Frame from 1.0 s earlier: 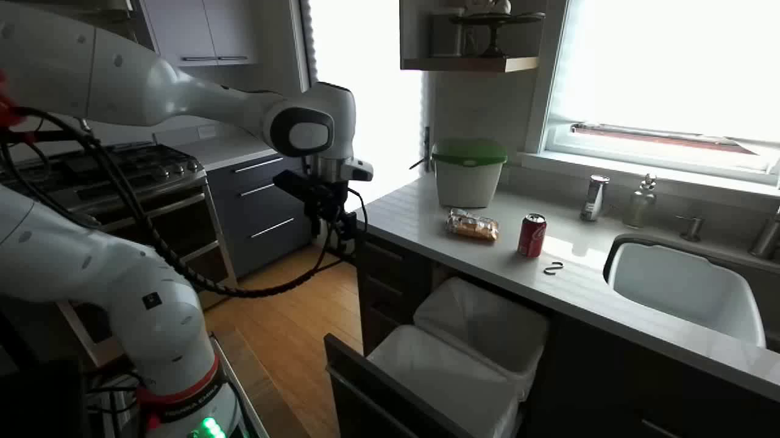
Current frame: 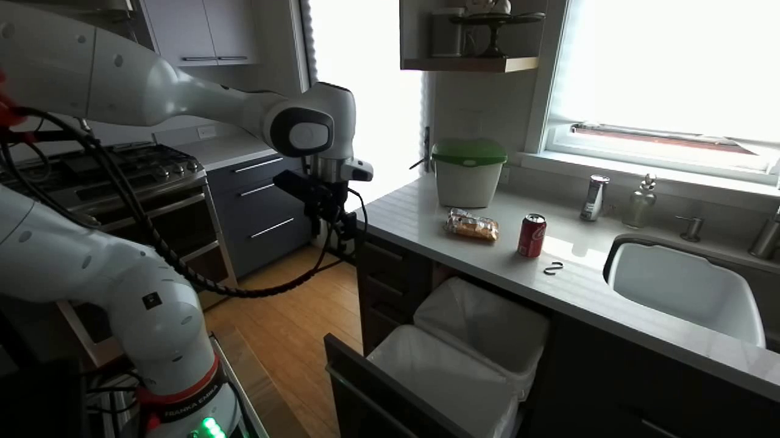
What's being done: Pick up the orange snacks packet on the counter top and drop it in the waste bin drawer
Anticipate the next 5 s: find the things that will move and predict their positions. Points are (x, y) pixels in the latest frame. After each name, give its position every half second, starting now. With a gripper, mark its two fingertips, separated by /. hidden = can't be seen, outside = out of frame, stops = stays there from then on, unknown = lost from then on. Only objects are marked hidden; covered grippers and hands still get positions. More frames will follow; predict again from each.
gripper: (342, 251)/(318, 237) (369, 233)/(351, 219) (418, 206)/(408, 193) (433, 203)/(427, 189) (434, 205)/(431, 191) (443, 215)/(446, 200) (459, 221)/(465, 206) (465, 230)/(470, 216) (463, 234)/(466, 229) stops

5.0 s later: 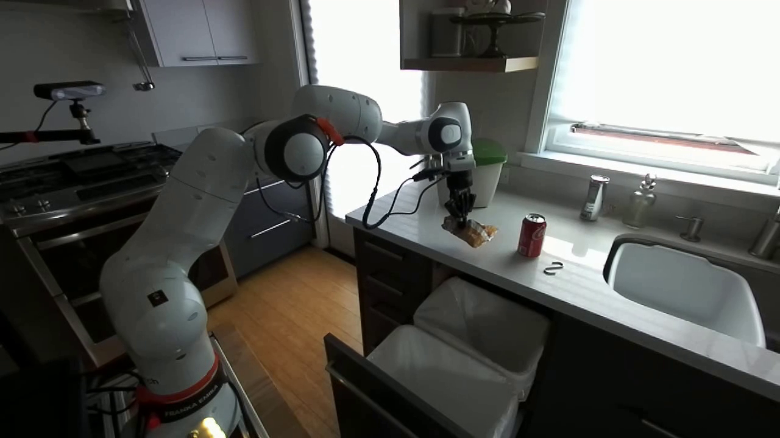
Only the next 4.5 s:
orange snack packet: (469, 231) (458, 272) (433, 331) (427, 358) (426, 377) (431, 375) hidden hidden hidden hidden
gripper: (464, 229)/(464, 228) (451, 266)/(452, 266) (429, 324)/(429, 324) (420, 354)/(421, 354) (424, 365)/(425, 365) (421, 358)/(440, 363) (424, 344)/(457, 349) (437, 310)/(468, 305) (429, 255)/(454, 243) (422, 226)/(442, 214)

